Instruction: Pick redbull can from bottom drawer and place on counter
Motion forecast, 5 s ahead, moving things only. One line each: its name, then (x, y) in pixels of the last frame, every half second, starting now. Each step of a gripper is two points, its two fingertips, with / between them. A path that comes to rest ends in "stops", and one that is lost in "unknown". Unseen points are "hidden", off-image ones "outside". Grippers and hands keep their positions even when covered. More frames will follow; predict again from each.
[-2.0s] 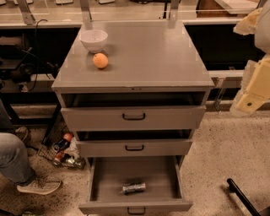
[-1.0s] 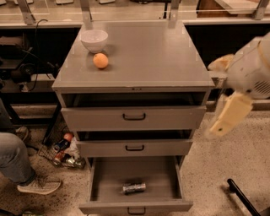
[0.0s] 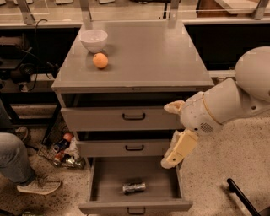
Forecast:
robot gripper: (165, 108)/(163, 165) (163, 122)/(160, 177) (162, 156)/(155, 204) (158, 167)/(150, 211) (156, 167)/(147, 209) (150, 166)/(141, 204) (140, 162)/(128, 194) (140, 162)/(128, 195) (144, 164)/(134, 196) (147, 166)/(137, 196) (145, 166)/(136, 195)

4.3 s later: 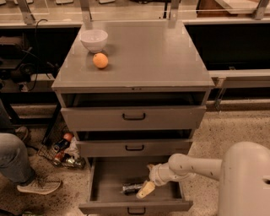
silver Red Bull can: (134, 188) (134, 188) (134, 188) (134, 188) (134, 188) (134, 188) (134, 186) (135, 185) (139, 180) (146, 175) (156, 173)
robot gripper: (148, 166)/(138, 197) (146, 166)/(136, 195) (144, 165)/(134, 194) (142, 165)/(133, 193) (141, 164)/(132, 193) (139, 166)/(131, 194) (137, 173)/(131, 192) (135, 178)/(132, 189) (140, 174)/(137, 185) (148, 168)/(143, 179) (157, 167)/(153, 179)

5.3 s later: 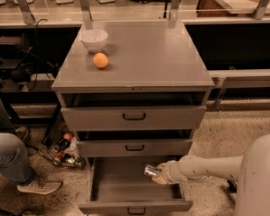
silver Red Bull can: (156, 173) (165, 171) (178, 162) (190, 153) (195, 149) (204, 137) (212, 125) (217, 110) (214, 89) (210, 67) (199, 58)
robot gripper: (157, 167)/(153, 179) (167, 165)/(162, 176) (181, 155)/(176, 169) (194, 146)/(188, 161) (199, 142)/(192, 157) (208, 130)/(200, 145) (217, 117)/(208, 134) (221, 102)/(213, 119) (217, 81)/(210, 98) (212, 59)/(206, 77) (200, 49)/(195, 66)

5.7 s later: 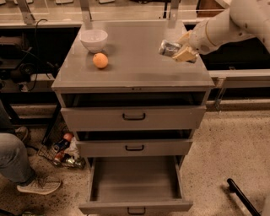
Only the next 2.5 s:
silver Red Bull can: (178, 52) (168, 57) (162, 61) (160, 60) stops
robot gripper: (178, 42)/(173, 58) (167, 48)/(163, 64) (160, 52)/(156, 67) (160, 51)/(155, 66) (163, 46)/(157, 71) (166, 40)/(158, 76)

